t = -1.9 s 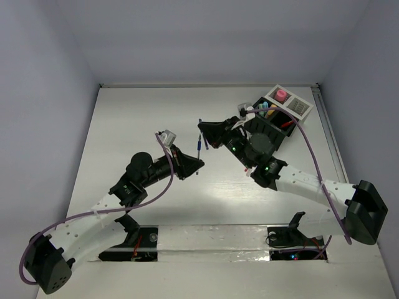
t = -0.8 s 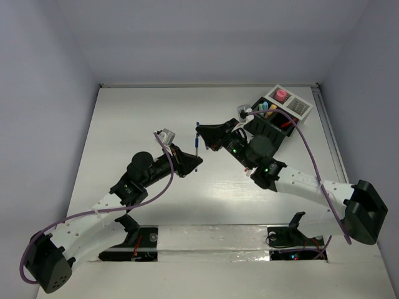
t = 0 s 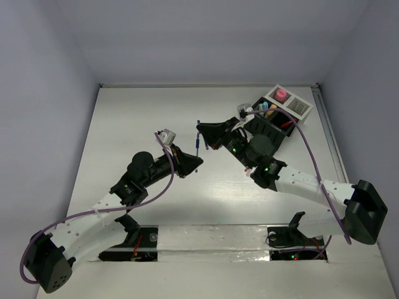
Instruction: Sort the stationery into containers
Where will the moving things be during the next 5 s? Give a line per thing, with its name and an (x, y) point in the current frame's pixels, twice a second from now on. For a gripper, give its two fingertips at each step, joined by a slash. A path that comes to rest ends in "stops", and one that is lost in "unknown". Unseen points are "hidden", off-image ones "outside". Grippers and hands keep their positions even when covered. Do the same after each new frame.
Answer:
blue pen: (197, 152) (197, 150) (197, 148) (197, 148) (197, 147) (198, 147) (199, 146) stops
robot's left gripper: (201, 159)/(202, 160) (201, 157)/(202, 157) (202, 154)/(203, 155) (202, 155)/(203, 155) (201, 153)/(202, 154) (202, 153)/(204, 154) (204, 153)/(205, 154) (205, 153)/(206, 154) (205, 152)/(206, 152) stops

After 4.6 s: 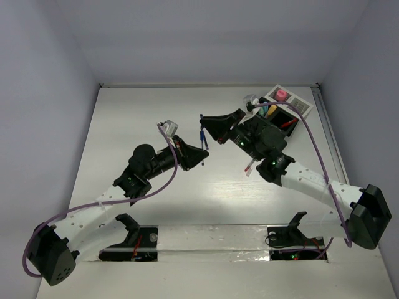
blue pen: (202, 145) (203, 146) (202, 144) (204, 146) (205, 146) (205, 146) (206, 147) (207, 147) (209, 146) (211, 152) (213, 157)
blue pen cap: (201, 121) (203, 121) (209, 122) (207, 122) (205, 121) (206, 120) (207, 123) (208, 127) (209, 128) (213, 134) (217, 139)
robot's left gripper: (207, 152)/(208, 152) (208, 152)/(209, 153) (208, 151)/(208, 152) (209, 153)/(210, 154) (210, 154)/(210, 155) (210, 154)/(211, 155) (210, 153)/(211, 154) (209, 153)/(210, 154) (213, 152)/(214, 152) (213, 157)/(214, 158) (215, 163)/(216, 164)
robot's right gripper: (200, 119)/(201, 118) (201, 120)/(202, 119) (209, 118)/(210, 117) (206, 119)/(207, 118) (206, 117)/(207, 117) (206, 117)/(207, 116) (205, 120)/(206, 119) (205, 127)/(206, 126) (207, 127)/(208, 127) (211, 136)/(212, 135) (215, 141)/(215, 140)

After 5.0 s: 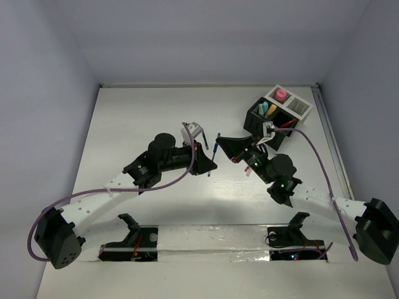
blue pen: (213, 157) (230, 141) (269, 119) (278, 123) (274, 123) stops
blue pen cap: (218, 139) (234, 125) (272, 106) hidden (272, 122) stops
red pen: (252, 161) (252, 161) (252, 161) (252, 161) (252, 161) (252, 161) (252, 161) (251, 161) (241, 153) (222, 152) (214, 155)
whitish translucent cap: (249, 173) (249, 173) (249, 173) (249, 173) (249, 173) (249, 173) (249, 173) (256, 174) (261, 176) (261, 176) hidden
robot's left gripper: (215, 163)/(216, 163) (208, 158)/(213, 161) (199, 156)/(214, 166) (200, 158)/(214, 169) (200, 159)/(215, 170) (202, 160)/(210, 165) (202, 160)/(209, 165) (202, 160)/(209, 165) (204, 162)/(211, 167) (208, 163)/(217, 168) (209, 157)/(215, 159)
robot's right gripper: (216, 141)/(216, 140) (232, 118)/(233, 119) (293, 96)/(295, 97) (298, 95)/(300, 96) (286, 95)/(302, 101) (261, 136)/(267, 137) (252, 158)/(262, 160) (251, 158)/(254, 158) (242, 150)/(242, 150) (218, 148)/(218, 148) (211, 154)/(211, 154)

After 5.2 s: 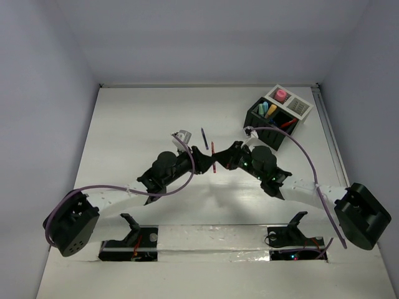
red pen: (213, 157) (214, 155) (212, 153) (210, 151) (208, 151) (203, 148) (202, 148) (202, 148) (202, 148) (205, 151) (209, 154)
clear pen cap: hidden hidden hidden hidden hidden (241, 146) (241, 146) (241, 146) (238, 145) (228, 128) (218, 125)
robot's left gripper: (210, 156)/(215, 158) (213, 158)/(217, 160) (213, 161)/(217, 163) (214, 160)/(215, 161) (209, 157)/(211, 158) (205, 154)/(206, 155) (204, 154)/(205, 155) (204, 155)/(205, 155) (204, 155)/(205, 156) (206, 157)/(207, 158) (210, 160)/(212, 161)
robot's right gripper: (212, 155)/(212, 155) (213, 152)/(214, 152) (212, 149)/(212, 149) (210, 151)/(210, 151) (218, 151)/(223, 150) (245, 140)/(250, 140) (235, 144)/(242, 140) (239, 147)/(245, 144) (236, 144)/(237, 144) (225, 124)/(226, 124) (216, 124)/(216, 124)

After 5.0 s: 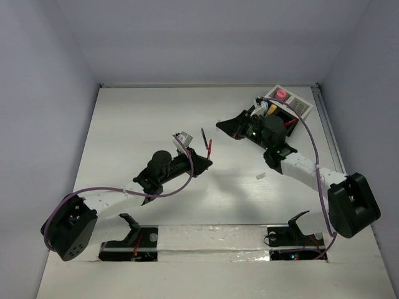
red pen: (209, 154) (209, 153) (207, 151) (206, 151) (205, 154) (204, 160) (203, 165) (204, 163) (204, 163) (208, 160) (207, 149)
clear pen cap: (218, 125) (209, 128) (209, 129) (208, 130) (207, 135) (207, 143) (206, 149) (207, 147) (206, 146) (208, 142) (204, 132)
robot's left gripper: (210, 160)/(212, 161) (210, 160)/(211, 161) (209, 158)/(210, 158) (208, 157)/(209, 157) (206, 161)/(207, 161) (206, 164)/(207, 165) (203, 171)/(205, 171) (204, 169)/(206, 169) (207, 168)/(208, 169) (210, 166)/(211, 166) (214, 158)/(216, 158)
robot's right gripper: (217, 124)/(217, 124) (208, 126)/(209, 126) (209, 127)/(209, 127) (206, 129)/(207, 129) (205, 138)/(205, 137) (203, 142)/(204, 142) (204, 151)/(205, 151) (205, 149)/(206, 149) (204, 149)/(205, 149) (206, 147)/(206, 147) (207, 143)/(207, 143)

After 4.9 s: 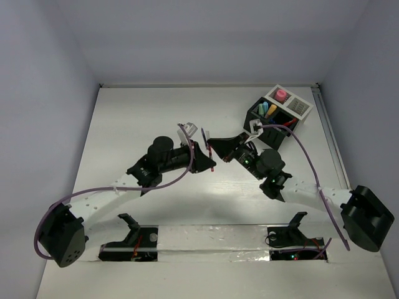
red pen: (210, 155) (196, 123) (198, 133) (208, 154) (214, 161) (214, 160) (214, 161) (216, 158) (240, 126) (289, 117) (284, 125)
clear pen cap: (208, 138) (188, 108) (191, 118) (205, 138) (212, 145) (214, 144) (216, 145) (218, 141) hidden hidden hidden
robot's left gripper: (214, 160)/(215, 160) (204, 130)/(205, 131) (205, 146)/(206, 147) (216, 169)/(217, 170) (217, 169)/(218, 170) (218, 167)/(219, 168) (216, 167)/(217, 167) (218, 165)/(219, 166) (212, 157)/(221, 167) (203, 157)/(216, 170) (202, 157)/(215, 170)
robot's right gripper: (207, 144)/(207, 144) (207, 174)/(207, 174) (212, 166)/(221, 160) (209, 140)/(219, 130) (206, 145)/(210, 139) (207, 143)/(208, 142) (210, 144)/(211, 143) (212, 139)/(214, 138) (236, 110)/(238, 111) (305, 91)/(308, 92) (291, 99)/(302, 103)

